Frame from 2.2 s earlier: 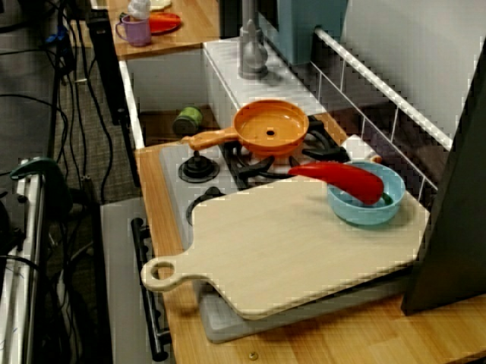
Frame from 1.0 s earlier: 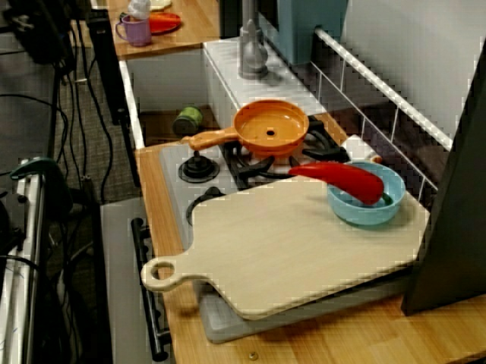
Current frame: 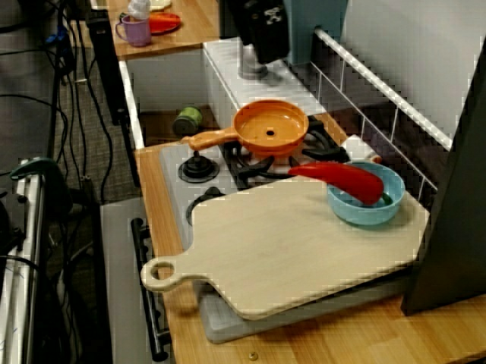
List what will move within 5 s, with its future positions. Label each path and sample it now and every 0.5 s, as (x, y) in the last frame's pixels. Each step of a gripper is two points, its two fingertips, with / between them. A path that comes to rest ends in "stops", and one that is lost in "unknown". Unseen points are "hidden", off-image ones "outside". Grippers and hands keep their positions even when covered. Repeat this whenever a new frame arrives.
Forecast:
black robot gripper: (273, 60)/(249, 42) (327, 101)/(299, 78) (355, 131)/(325, 105) (355, 132)/(326, 105) (357, 138)/(328, 112) (357, 153)/(330, 126) (353, 180)/(328, 150) (358, 186)/(333, 156) (360, 193)/(336, 163) (365, 200)/(343, 172) (361, 203)/(347, 180)

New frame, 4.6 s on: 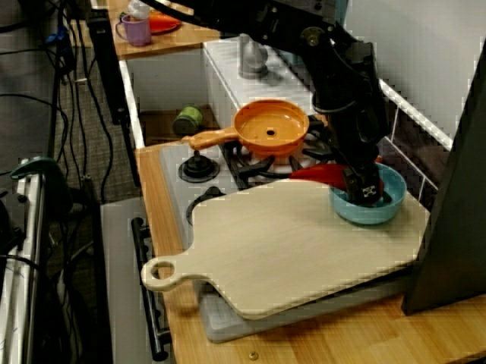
red chili pepper: (344, 181) (338, 183) (329, 157) (307, 131) (286, 136) (267, 147) (248, 158) (249, 176) (246, 197) (242, 208) (233, 216)
black robot gripper: (366, 202)/(345, 174) (360, 203)/(347, 182) (353, 176)/(340, 158) (331, 147)/(319, 130) (309, 152)/(298, 134) (288, 164)/(278, 146) (267, 177)/(258, 158) (267, 195)/(259, 176) (264, 216)/(256, 196) (261, 228)/(253, 208) (255, 234)/(247, 215)

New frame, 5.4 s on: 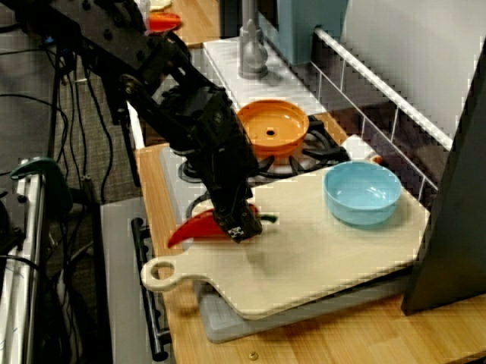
red chili pepper: (221, 225) (212, 229) stops
black robot gripper: (247, 239)/(238, 219) (244, 232)/(229, 204) (251, 200)/(234, 174) (263, 162)/(243, 137) (316, 143)/(287, 119) (362, 139)/(326, 118) (362, 158)/(329, 135) (363, 176)/(331, 152) (363, 195)/(333, 168) (360, 197)/(331, 171) (355, 198)/(332, 176)

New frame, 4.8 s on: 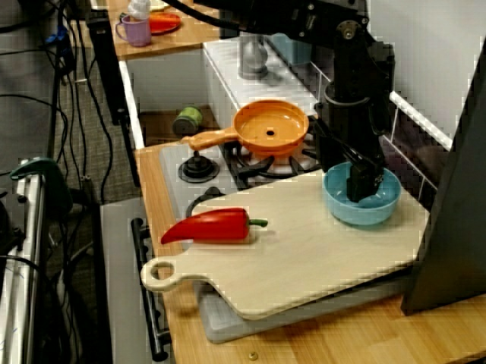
light blue bowl: (362, 193) (362, 194) (358, 197) (331, 197) (316, 198) (305, 198) stops
black robot gripper: (359, 199)/(330, 174) (348, 195)/(333, 178) (339, 186)/(333, 177) (313, 184)/(306, 175) (305, 184)/(292, 171) (298, 182)/(280, 164) (298, 172)/(276, 149) (291, 148)/(266, 125) (269, 148)/(247, 126) (245, 157)/(226, 135) (227, 170)/(211, 148)

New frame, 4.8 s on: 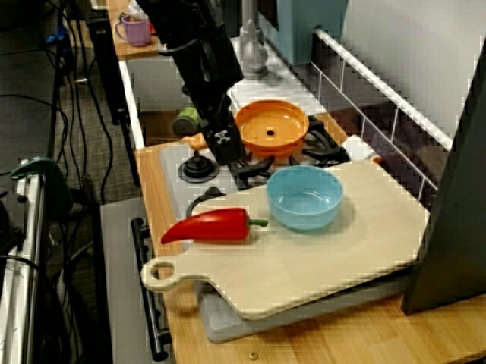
red chili pepper: (213, 226) (213, 226) (213, 226) (213, 226) (213, 226) (213, 226) (213, 226) (212, 225) (211, 224) (212, 221) (213, 215)
black robot gripper: (231, 162)/(214, 140) (222, 183)/(206, 159) (213, 204)/(197, 178) (210, 221)/(196, 193) (212, 232)/(199, 204) (216, 239)/(202, 210) (221, 240)/(206, 211) (225, 240)/(212, 214) (229, 241)/(219, 219) (234, 237)/(224, 215) (238, 228)/(229, 207)

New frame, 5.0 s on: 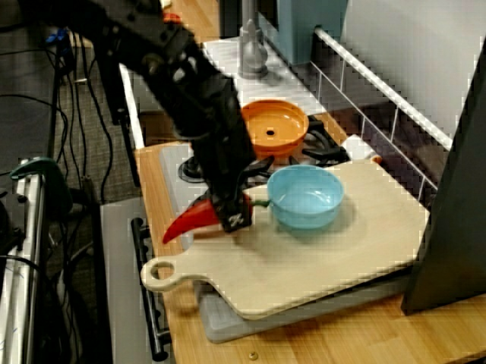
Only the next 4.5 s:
red chili pepper: (213, 215) (220, 177) (228, 140) (236, 102) (243, 85) (253, 93) (256, 101) (264, 125) (266, 131) (266, 131)
black robot gripper: (238, 228)/(229, 207) (247, 189)/(236, 169) (255, 149)/(242, 131) (264, 109)/(249, 93) (270, 91)/(255, 75) (279, 100)/(263, 84) (282, 108)/(265, 90) (285, 110)/(263, 90) (296, 107)/(273, 87) (324, 116)/(300, 93)

